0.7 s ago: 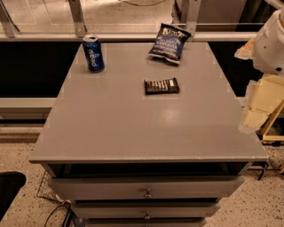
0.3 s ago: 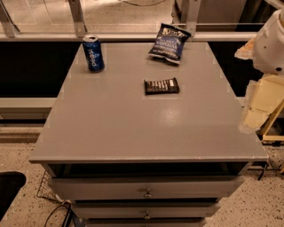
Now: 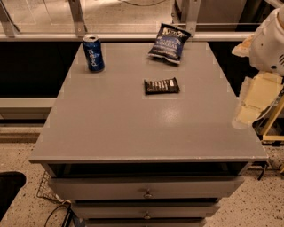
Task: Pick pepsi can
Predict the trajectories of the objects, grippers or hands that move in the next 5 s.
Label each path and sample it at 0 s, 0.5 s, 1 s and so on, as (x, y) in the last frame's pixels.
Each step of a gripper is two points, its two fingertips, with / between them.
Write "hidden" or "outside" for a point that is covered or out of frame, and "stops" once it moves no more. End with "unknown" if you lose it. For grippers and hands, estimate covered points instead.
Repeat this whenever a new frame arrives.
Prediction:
robot gripper: (237, 125)/(240, 100) (210, 110)/(218, 90) (181, 92)/(194, 75) (154, 73)/(169, 59) (144, 63)/(159, 51) (137, 57)/(152, 46) (120, 50)/(134, 40) (103, 46)/(117, 37) (92, 50)/(104, 40) (82, 52)/(94, 43) (75, 50)/(87, 43)

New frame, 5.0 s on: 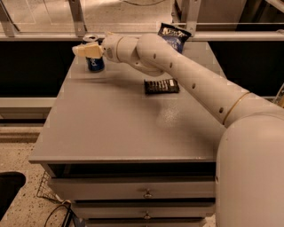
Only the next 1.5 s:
robot gripper: (75, 50)/(87, 43) (77, 47)/(85, 41) (78, 46)/(83, 40) (77, 43)/(83, 37)

